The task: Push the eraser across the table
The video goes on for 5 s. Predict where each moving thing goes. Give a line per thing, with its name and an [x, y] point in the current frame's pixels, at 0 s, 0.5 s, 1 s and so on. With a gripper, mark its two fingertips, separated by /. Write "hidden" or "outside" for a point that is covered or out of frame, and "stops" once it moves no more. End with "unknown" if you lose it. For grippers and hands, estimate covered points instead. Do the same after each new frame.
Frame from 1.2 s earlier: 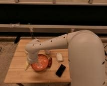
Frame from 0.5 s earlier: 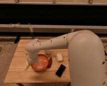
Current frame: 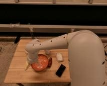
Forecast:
black rectangular eraser: [61, 71] [61, 71] [61, 71] [61, 71] [61, 71] [61, 71] [61, 71] [61, 71] [61, 70] [62, 70] [63, 70]
robot's right gripper: [26, 70]/[38, 65] [26, 70]/[38, 65] [26, 70]/[38, 65] [26, 71]/[39, 65] [31, 76]/[44, 70] [37, 81]/[49, 78] [41, 82]/[53, 81] [44, 81]/[56, 80] [45, 78]/[57, 77] [46, 76]/[57, 76] [47, 76]/[59, 75]

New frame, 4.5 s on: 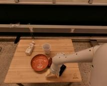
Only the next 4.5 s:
black rectangular eraser: [62, 70] [63, 70] [64, 68] [66, 65] [67, 62] [68, 61] [68, 59] [68, 58] stops
robot's right gripper: [46, 76]/[57, 76] [47, 76]/[59, 75] [48, 75]/[59, 74] [52, 69]/[62, 69] [53, 67]/[63, 66] [54, 66]/[64, 65] [55, 64]/[65, 63] [54, 62]/[64, 61] [51, 60]/[62, 57] [50, 58]/[60, 55]

